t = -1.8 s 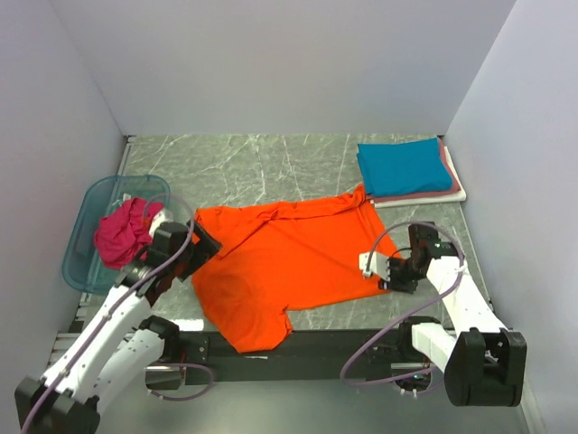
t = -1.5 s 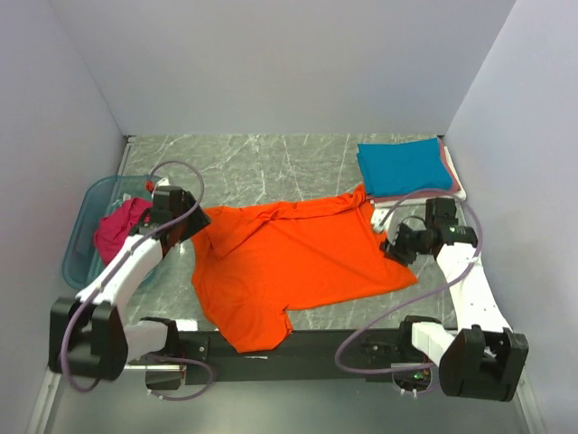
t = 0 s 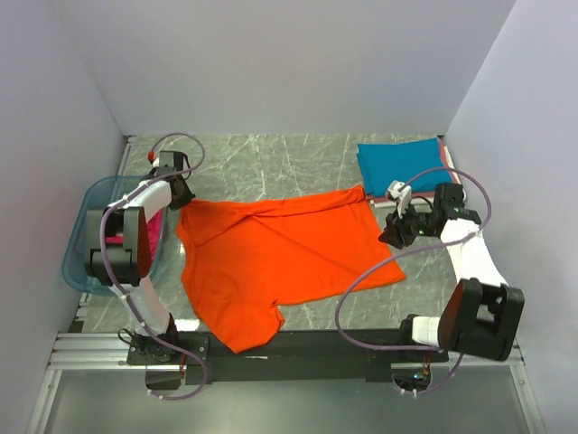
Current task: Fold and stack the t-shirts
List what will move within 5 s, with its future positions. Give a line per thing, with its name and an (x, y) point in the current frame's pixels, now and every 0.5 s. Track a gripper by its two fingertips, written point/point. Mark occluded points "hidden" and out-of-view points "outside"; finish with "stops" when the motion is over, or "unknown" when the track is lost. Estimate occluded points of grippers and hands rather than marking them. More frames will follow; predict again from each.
robot's left gripper: (184, 204)/(184, 204) (183, 205)/(183, 205) (178, 201)/(178, 201) (178, 201)/(178, 201) (178, 201)/(178, 201) (178, 201)/(178, 201) (180, 201)/(180, 201) (178, 185)/(194, 178) (217, 206)/(232, 205) (214, 213)/(230, 213) (222, 215)/(224, 215)
robot's right gripper: (378, 238)/(384, 231) (358, 197)/(364, 192) (352, 192)/(359, 187) (351, 194)/(356, 191) (356, 195)/(356, 195) (362, 200)/(362, 200) (365, 210)/(369, 206) (351, 208)/(354, 203) (346, 216)/(349, 211) stops

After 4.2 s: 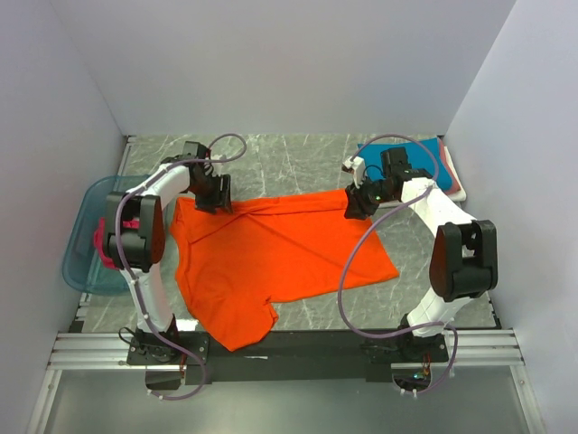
robot's left gripper: (216, 213)/(232, 212) (216, 212)/(229, 213) (223, 215)/(223, 215) (213, 214)/(225, 215) (213, 217)/(222, 218) (218, 218)/(218, 218) (226, 239)/(228, 239) (218, 226)/(234, 227) (228, 221)/(242, 222) (237, 217)/(250, 222) (244, 215)/(251, 218)
robot's right gripper: (345, 216)/(349, 211) (344, 217)/(348, 212) (345, 216)/(348, 212) (346, 216)/(350, 211) (347, 215)/(351, 211) (349, 215)/(352, 210) (350, 215)/(353, 210) (350, 215)/(354, 211) (346, 202)/(349, 195) (349, 208)/(350, 199) (350, 208)/(350, 200)

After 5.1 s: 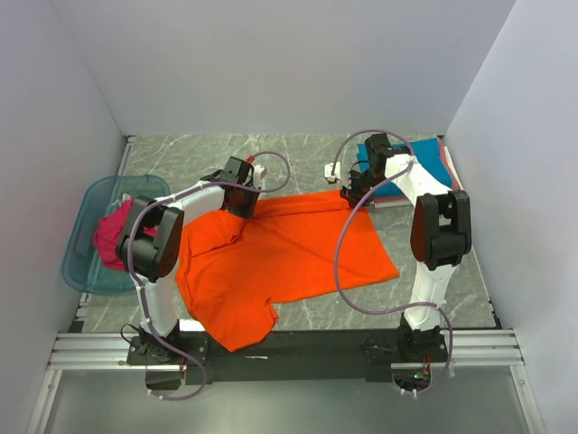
robot's left gripper: (246, 215)/(252, 217) (249, 218)/(249, 218) (249, 218)/(249, 218) (250, 219)/(250, 219) (249, 219)/(249, 219) (222, 206)/(246, 211) (195, 212)/(208, 206) (182, 210)/(196, 203) (181, 206)/(190, 201) (178, 197)/(187, 193) (177, 196)/(187, 192)
robot's right gripper: (350, 207)/(350, 198) (352, 205)/(352, 197) (355, 211)/(355, 203) (357, 216)/(357, 213) (359, 215)/(359, 215) (358, 210)/(359, 203) (343, 183)/(345, 181) (342, 190)/(344, 188) (342, 189)/(345, 187) (345, 186)/(346, 185) (348, 194)/(354, 188)

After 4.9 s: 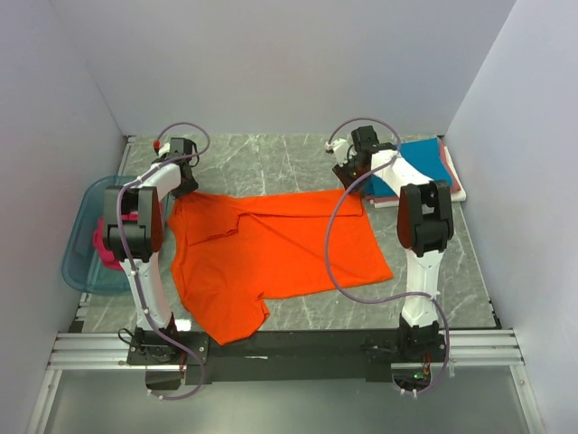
orange t-shirt: (262, 252) (262, 252) (262, 251) (263, 242) (267, 234) stops
robot's left gripper: (177, 196)/(187, 192) (177, 196)/(187, 192) (177, 196)/(187, 192) (175, 192)/(184, 188) (177, 187)/(186, 183) (171, 146)/(191, 137) (177, 190)/(199, 183) (226, 304)/(242, 289) (220, 320)/(239, 307) (230, 320)/(249, 309) (241, 313)/(258, 304)
robot's right gripper: (347, 193)/(353, 188) (350, 192)/(357, 185) (353, 192)/(353, 192) (354, 169)/(354, 169) (353, 166)/(353, 166) (342, 157)/(353, 147) (329, 240)/(325, 220) (344, 253)/(345, 233) (349, 248)/(352, 228) (349, 255)/(351, 237) (349, 259)/(350, 240)

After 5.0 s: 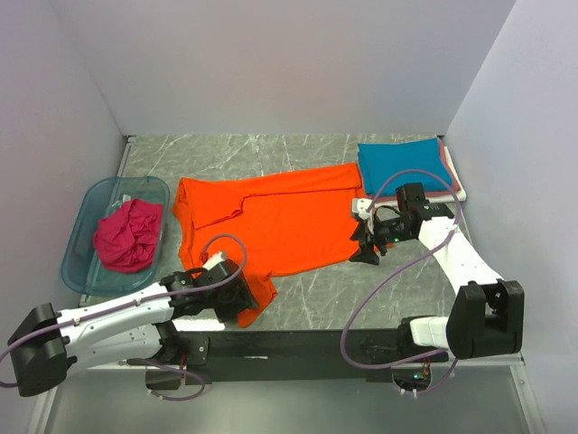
orange t-shirt: (267, 232) (267, 232) (267, 232) (267, 232) (267, 232) (268, 230) (269, 228) (271, 223) (273, 219) (275, 216) (275, 214)
robot's left gripper: (241, 314)/(258, 305) (242, 321)/(254, 314) (249, 317)/(249, 317) (249, 310)/(249, 310) (246, 304)/(246, 304) (239, 298)/(239, 298) (230, 283)/(230, 283) (226, 263)/(226, 263) (220, 244)/(220, 244) (222, 224)/(222, 224) (227, 213)/(227, 213)
robot's right gripper: (349, 259)/(350, 240) (350, 259)/(351, 240) (351, 258)/(352, 239) (391, 257)/(390, 237) (389, 250)/(386, 236) (387, 246)/(386, 244) (383, 238)/(383, 238) (382, 228)/(382, 228) (381, 224)/(381, 224) stops

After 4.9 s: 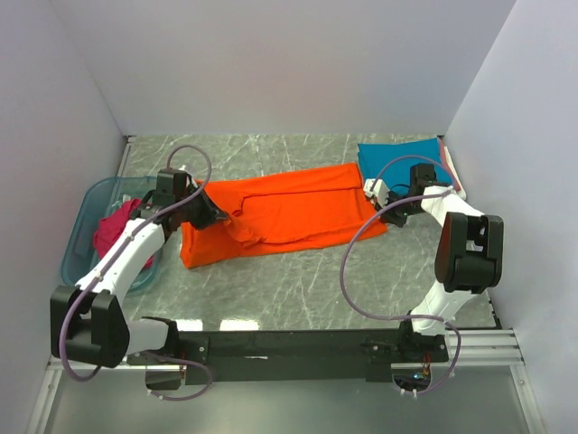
robot's left gripper: (227, 216)/(227, 216) (224, 207)/(224, 207) (225, 196)/(225, 196) (226, 194)/(226, 194) (226, 193)/(226, 193) (226, 191)/(226, 191) (226, 188)/(226, 188) (228, 185)/(228, 185) (231, 185)/(231, 185) (237, 183)/(237, 183) (239, 184)/(239, 184)

